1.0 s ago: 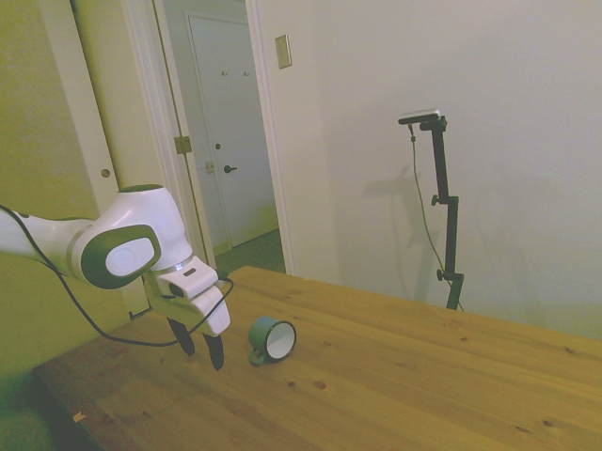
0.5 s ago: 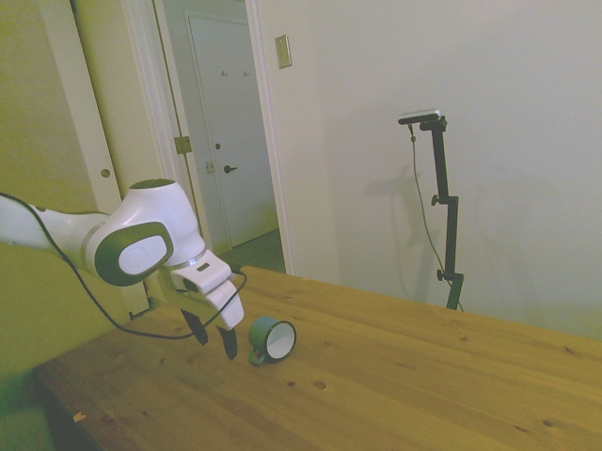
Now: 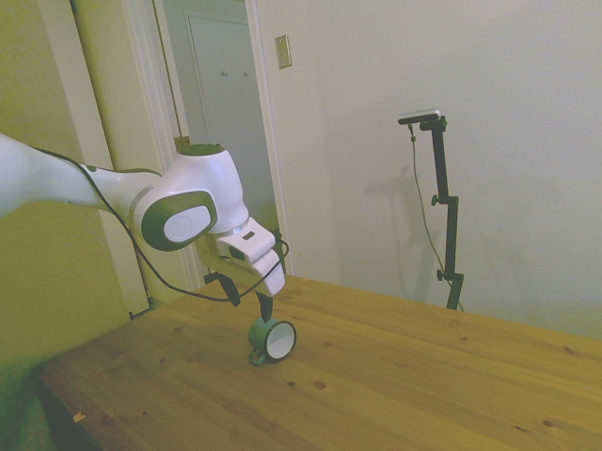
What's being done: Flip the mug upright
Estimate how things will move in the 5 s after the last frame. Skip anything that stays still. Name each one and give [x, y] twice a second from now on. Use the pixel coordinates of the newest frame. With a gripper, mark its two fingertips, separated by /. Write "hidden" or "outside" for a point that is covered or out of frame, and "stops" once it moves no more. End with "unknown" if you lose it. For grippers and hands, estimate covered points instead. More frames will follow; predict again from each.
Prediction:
teal enamel mug: [272, 340] [272, 340] [272, 340] [272, 340] [272, 340] [272, 340] [270, 337] [266, 336] [263, 333] [263, 324] [261, 307]
gripper: [269, 319]/[242, 304] [301, 329]/[273, 308] [298, 331]/[270, 309] [291, 341]/[265, 316] [281, 340]/[257, 315] [270, 335]/[246, 310] [266, 330]/[242, 306] [263, 328]/[248, 312] [261, 325]/[252, 316] [256, 318]/[256, 318] [253, 290]/[253, 290]

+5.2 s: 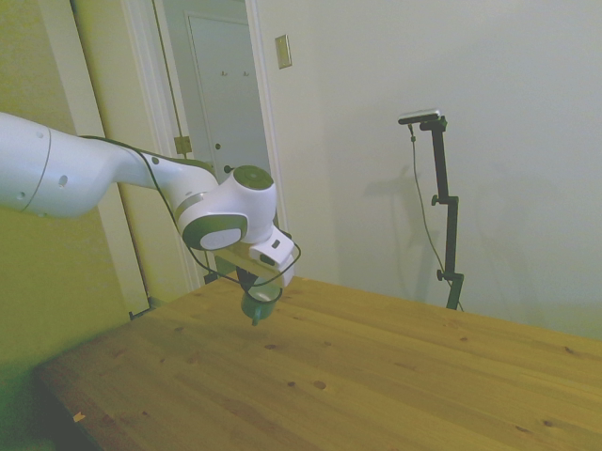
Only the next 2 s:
teal enamel mug: [261, 300] [273, 315] [282, 330] [287, 341] [290, 343]
gripper: [252, 289]/[252, 289] [266, 305]/[266, 305] [275, 332]/[275, 332] [278, 334]/[277, 334] [286, 331]/[279, 328]

